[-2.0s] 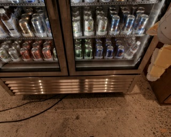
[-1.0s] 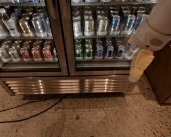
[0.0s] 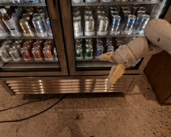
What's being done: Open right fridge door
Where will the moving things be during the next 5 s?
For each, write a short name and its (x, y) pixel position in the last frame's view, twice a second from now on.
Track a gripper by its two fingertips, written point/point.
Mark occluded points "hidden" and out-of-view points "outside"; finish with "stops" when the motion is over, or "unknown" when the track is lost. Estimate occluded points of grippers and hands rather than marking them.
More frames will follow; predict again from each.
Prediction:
steel-framed glass fridge door: (111, 35) (111, 35) (111, 35) (111, 35) (111, 35) (111, 35) (111, 35) (111, 35) (111, 35) (112, 36) (117, 40)
robot gripper: (99, 57)/(108, 87) (107, 57)/(113, 86) (111, 56)/(117, 84) (107, 53)/(117, 92) (104, 49)/(115, 94) (102, 45)/(113, 92) (102, 31)/(109, 74) (101, 32)/(108, 72) (100, 31)/(107, 71) (99, 28)/(106, 70) (98, 26)/(104, 69)

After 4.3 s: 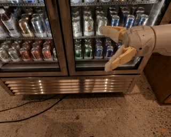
steel-framed glass fridge door: (111, 35) (115, 39) (120, 42) (124, 46) (124, 51) (125, 55) (131, 57) (134, 59) (134, 58) (133, 57) (132, 55)
robot gripper: (100, 29)/(106, 70) (98, 27)/(105, 69) (97, 24)/(103, 68) (96, 23)/(103, 67) (96, 23)/(102, 67) (97, 23)/(101, 66) (99, 22)/(99, 62) (100, 21)/(94, 55) (97, 24)/(92, 45) (93, 30)/(92, 37) (91, 35)/(92, 37)

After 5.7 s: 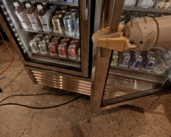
steel-framed glass fridge door: (131, 52) (116, 51) (102, 49) (92, 48) (92, 48) (90, 48) (92, 48) (97, 49) (106, 49) (119, 48) (143, 47)
robot gripper: (92, 37)/(93, 40) (91, 37)/(91, 40) (89, 38)/(89, 41) (88, 44)/(88, 47) (87, 62)/(87, 65) (86, 70)/(86, 72) (87, 79)/(87, 81) (88, 87)/(88, 89) (88, 88)/(88, 90) (88, 87)/(88, 90) (88, 86)/(88, 89)

